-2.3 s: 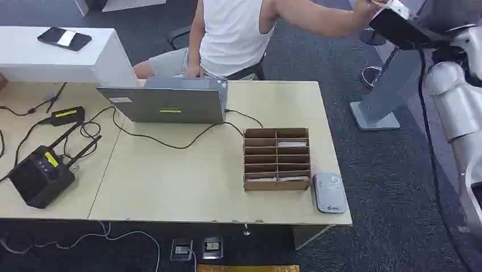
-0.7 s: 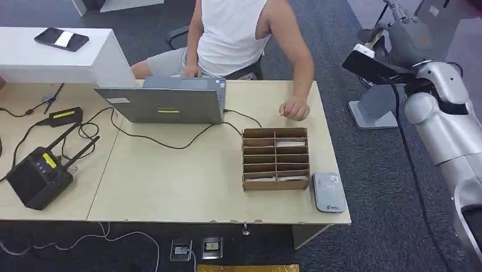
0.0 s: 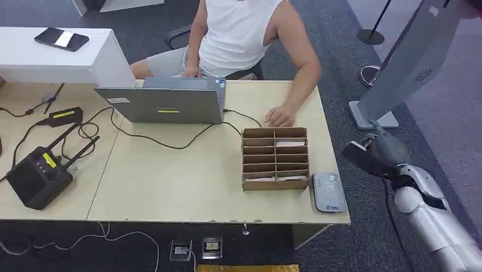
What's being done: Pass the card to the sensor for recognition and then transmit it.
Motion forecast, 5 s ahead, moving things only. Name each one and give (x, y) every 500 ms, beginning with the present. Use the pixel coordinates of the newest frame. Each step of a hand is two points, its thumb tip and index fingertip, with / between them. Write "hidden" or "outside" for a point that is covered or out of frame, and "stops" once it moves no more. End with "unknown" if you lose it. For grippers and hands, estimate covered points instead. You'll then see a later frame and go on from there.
beige printed ID card: (367, 143) (352, 154) (337, 166) (334, 167) (340, 143) (345, 106) (329, 82) (291, 81) (245, 102) (242, 106) (242, 106)
robot hand: (366, 147)/(369, 136) (351, 158)/(354, 147) (336, 168)/(340, 158) (333, 170)/(337, 160) (340, 147)/(342, 136) (347, 110)/(348, 98) (330, 87)/(331, 75) (316, 75)/(319, 56) (310, 75)/(324, 42) (305, 94)/(326, 38) (297, 138)/(299, 100)
human hand on the right: (267, 118)/(267, 122) (267, 118)/(267, 122) (267, 118)/(267, 122) (271, 113)/(270, 122) (272, 111)/(273, 122) (276, 108)/(279, 117) (299, 85)/(305, 91) (288, 82)/(294, 87) (250, 101)/(252, 106) (247, 104)/(247, 109) (248, 104)/(246, 109)

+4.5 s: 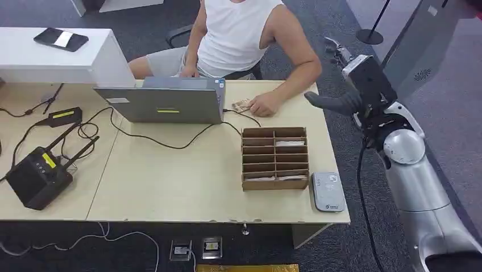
white card: (292, 179) (292, 179) (292, 179) (292, 179) (292, 179) (292, 179) (292, 179) (292, 179) (292, 179) (296, 176) (302, 159)
robot hand: (305, 94)/(326, 38) (297, 138)/(299, 100) (290, 169)/(289, 135) (293, 178)/(291, 142) (295, 186)/(292, 148) (296, 195)/(293, 154) (296, 195)/(293, 156) (296, 193)/(294, 157) (295, 190)/(294, 159) (300, 180)/(300, 164) (306, 159)/(305, 148)

